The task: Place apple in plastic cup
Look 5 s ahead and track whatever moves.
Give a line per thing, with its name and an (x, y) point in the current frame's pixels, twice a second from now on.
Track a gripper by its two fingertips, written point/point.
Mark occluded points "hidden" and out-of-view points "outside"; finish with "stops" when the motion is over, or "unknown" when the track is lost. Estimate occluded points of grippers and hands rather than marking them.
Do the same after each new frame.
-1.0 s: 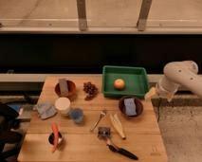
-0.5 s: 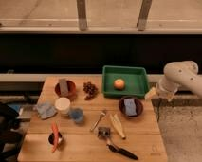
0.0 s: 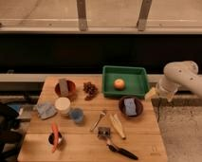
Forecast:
robot's right gripper: (148, 98)/(169, 100) (148, 98)/(169, 100) (148, 98)/(169, 100) (147, 97)/(168, 98) (130, 93)/(149, 91) (113, 88)/(130, 83) (114, 89)/(131, 84) (114, 84)/(131, 80) (114, 85)/(130, 83) (116, 86)/(124, 85) (120, 84)/(121, 84)

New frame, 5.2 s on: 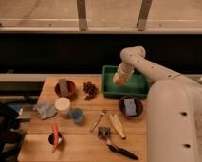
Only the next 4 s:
red-yellow apple: (120, 80) (111, 82) (100, 87) (96, 90) (87, 98) (76, 110) (72, 114) (76, 111) (77, 113)
robot's right gripper: (121, 81)/(122, 81) (116, 83)/(117, 82) (101, 87)/(102, 87) (101, 88)/(102, 87) (90, 97)/(91, 96) (77, 111)/(78, 110) (69, 119)/(77, 110) (74, 115)/(85, 103) (73, 116)/(85, 104)

